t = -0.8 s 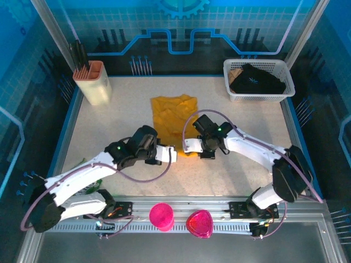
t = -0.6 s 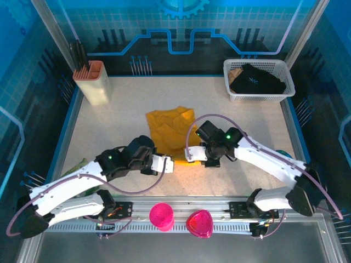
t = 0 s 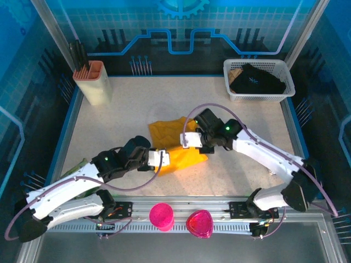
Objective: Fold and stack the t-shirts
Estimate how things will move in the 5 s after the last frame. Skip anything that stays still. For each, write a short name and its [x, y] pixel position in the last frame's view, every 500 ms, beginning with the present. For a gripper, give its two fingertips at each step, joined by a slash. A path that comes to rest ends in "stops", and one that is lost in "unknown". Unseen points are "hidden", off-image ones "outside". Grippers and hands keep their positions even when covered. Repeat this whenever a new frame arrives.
orange t-shirt: [177, 146] [177, 144] [177, 133] [178, 130] stops
robot's left gripper: [156, 149]/[156, 149] [153, 128]/[153, 128] [155, 117]/[155, 117] [149, 97]/[159, 110] [135, 96]/[151, 106] [136, 113]/[155, 116] [138, 117]/[154, 116] [144, 126]/[157, 125] [150, 122]/[158, 121] [154, 120]/[157, 120] [159, 113]/[160, 113]
robot's right gripper: [199, 142]/[199, 141] [190, 122]/[191, 121] [191, 115]/[192, 115] [196, 106]/[205, 98] [197, 103]/[206, 100] [190, 112]/[199, 109] [186, 111]/[195, 108] [187, 112]/[193, 111] [186, 111]/[191, 109] [188, 110]/[189, 110] [192, 109]/[192, 109]

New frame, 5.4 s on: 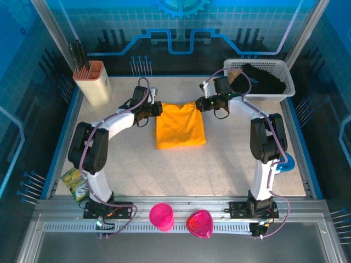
orange t-shirt: [180, 125] [179, 127] [179, 127] [179, 127] [180, 119] [180, 104] [179, 94] stops
robot's left gripper: [159, 106]/[159, 106] [154, 111]/[162, 110] [142, 97]/[160, 96] [158, 130]/[166, 129] [160, 127]/[164, 126] [160, 104]/[164, 103] [158, 98]/[166, 98] [130, 67]/[152, 67] [110, 127]/[130, 127] [110, 127]/[129, 127] [109, 119]/[128, 118]
robot's right gripper: [198, 104]/[198, 104] [195, 108]/[200, 108] [200, 104]/[210, 103] [199, 125]/[207, 125] [201, 125]/[201, 125] [200, 103]/[201, 103] [198, 99]/[203, 100] [209, 84]/[228, 85] [228, 139]/[248, 137] [232, 130]/[251, 129] [231, 118]/[250, 117]

